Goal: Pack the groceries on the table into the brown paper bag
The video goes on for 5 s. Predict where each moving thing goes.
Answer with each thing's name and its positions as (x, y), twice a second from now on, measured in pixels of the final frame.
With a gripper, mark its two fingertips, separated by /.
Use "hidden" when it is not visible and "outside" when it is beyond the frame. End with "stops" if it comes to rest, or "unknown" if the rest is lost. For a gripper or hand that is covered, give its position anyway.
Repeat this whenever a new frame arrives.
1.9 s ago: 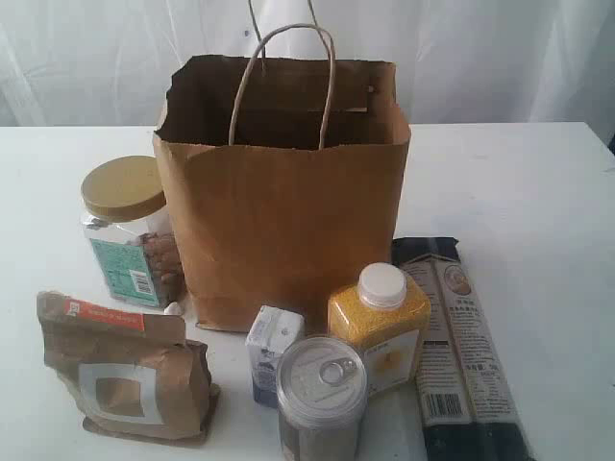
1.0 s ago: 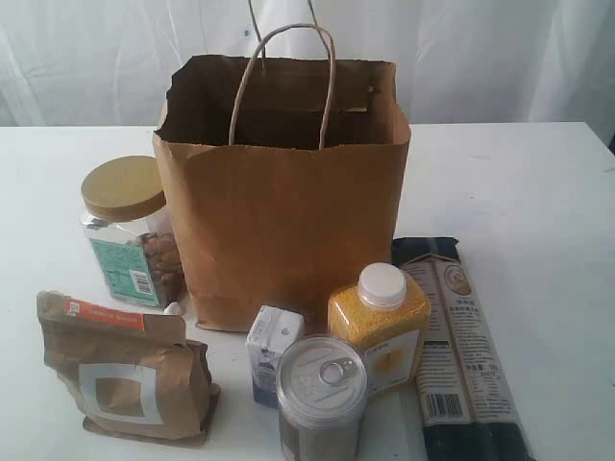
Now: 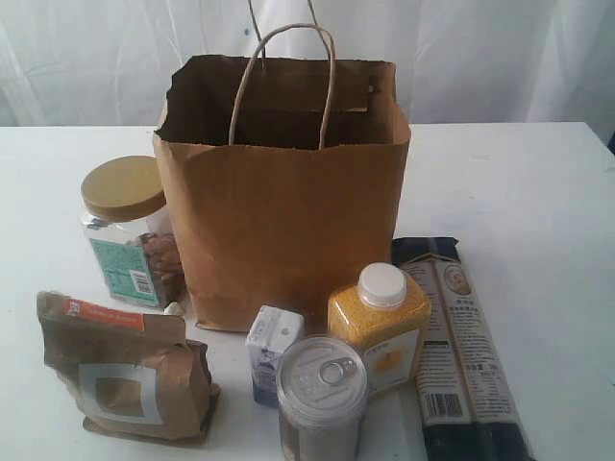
brown pouch with orange label: (127, 371) (127, 371) (127, 371) (127, 371) (129, 371) (139, 371) (140, 371) stops
robot's left gripper: outside outside/(1, 314) (24, 335)/(28, 334) (40, 352)/(78, 338) (56, 353)/(91, 343) (61, 361)/(96, 353) (60, 357)/(91, 351) (70, 337)/(82, 337) (45, 181)/(57, 180) (62, 39)/(71, 34) (219, 44)/(228, 40)

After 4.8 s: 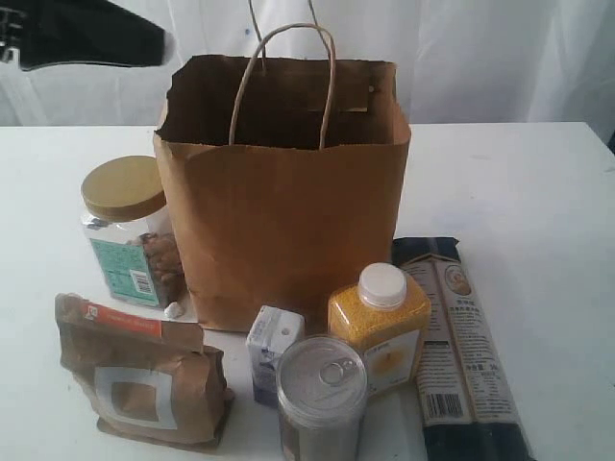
small white lump: (163, 46) (259, 72) (331, 92) (309, 90) hidden hidden hidden hidden hidden hidden hidden
robot's left gripper: (158, 51)/(165, 46) (309, 94)/(320, 92) (323, 89)/(335, 91) (291, 88)/(303, 92) (268, 81)/(304, 94) (257, 89)/(284, 99) (10, 152)/(24, 162) outside outside (39, 311)/(70, 305) (54, 313)/(88, 308)

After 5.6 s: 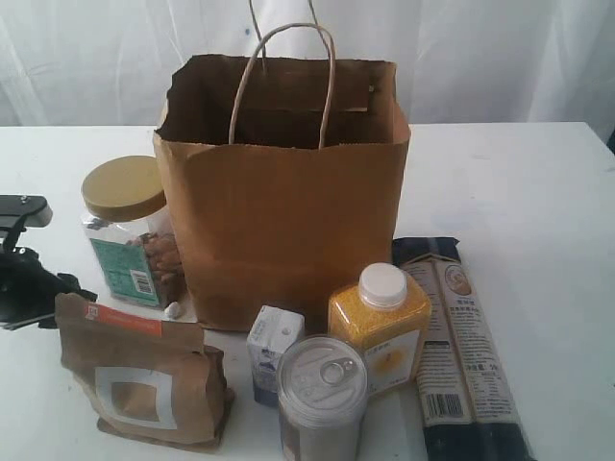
small white lump: hidden hidden hidden (80, 246) (56, 108) (112, 33) (137, 28) (162, 24) (186, 20) hidden (238, 47)
robot's left gripper: (57, 314)/(100, 313) (69, 321)/(111, 321) (82, 321)/(95, 321) (73, 255)/(84, 256) (44, 118)/(54, 119) (104, 45)/(113, 45) (183, 73)/(193, 75) (167, 53)/(206, 59) (175, 34)/(202, 35) (196, 55)/(209, 56) (223, 57)/(255, 56)

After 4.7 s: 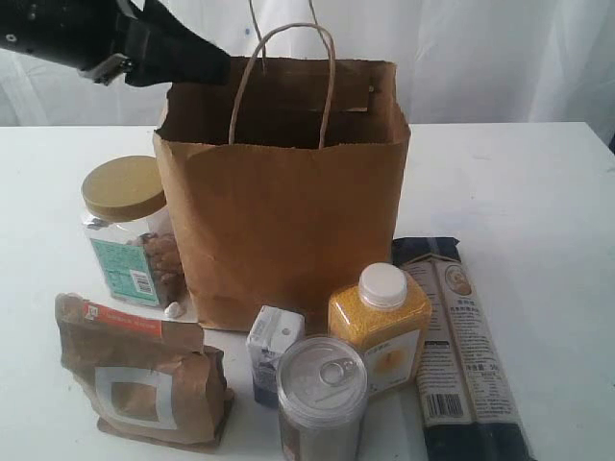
small white lump: hidden (238, 47) (240, 61) (225, 60) (228, 45) (242, 24) (258, 17) (271, 11) (273, 7) hidden hidden
robot's left gripper: (202, 70)/(236, 71) (232, 58)/(239, 58) (234, 73)/(241, 73) (216, 74)/(234, 78) (215, 71)/(249, 83) (239, 58)/(265, 80) (261, 24)/(287, 49) (263, 20)/(287, 48) (265, 13)/(289, 42) (268, 13)/(290, 39) (271, 8)/(293, 33)
robot's right gripper: outside outside outside outside outside (483, 30)/(483, 30) outside outside (292, 18)/outside (276, 27)/(294, 5) (276, 10)/outside

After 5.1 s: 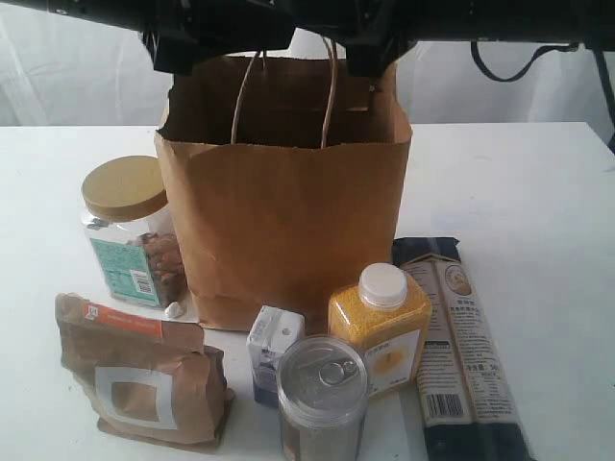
robot's left gripper: (272, 8)/(293, 33) outside/(295, 21) (269, 6)/(290, 33) (268, 8)/(289, 35) (268, 9)/(290, 35) outside outside (92, 77)/(101, 85) (17, 98)/(30, 107) outside outside
robot's right gripper: (276, 10)/outside (283, 5)/outside outside (323, 26)/(328, 21) (317, 55)/(346, 34) outside outside outside (609, 288)/outside (595, 295)/(602, 292) (590, 320)/(596, 318)

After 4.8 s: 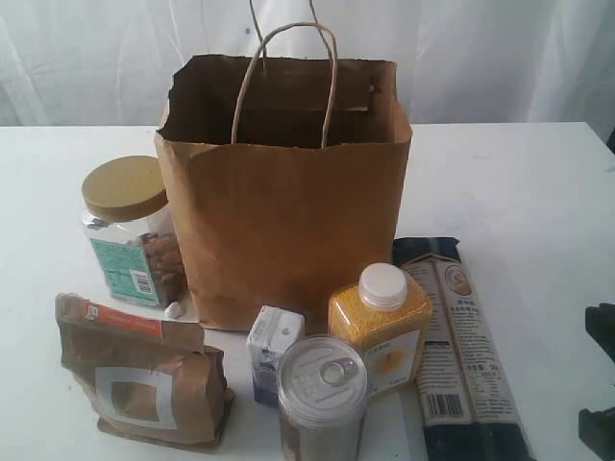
robot's left gripper: outside outside/(7, 346) (0, 363)/(31, 353) outside/(58, 345) (11, 359)/(81, 328) (62, 342)/(115, 322) (78, 340)/(135, 321) (82, 347)/(139, 329) (94, 351)/(151, 347) (100, 358)/(136, 356) (97, 361)/(122, 361)

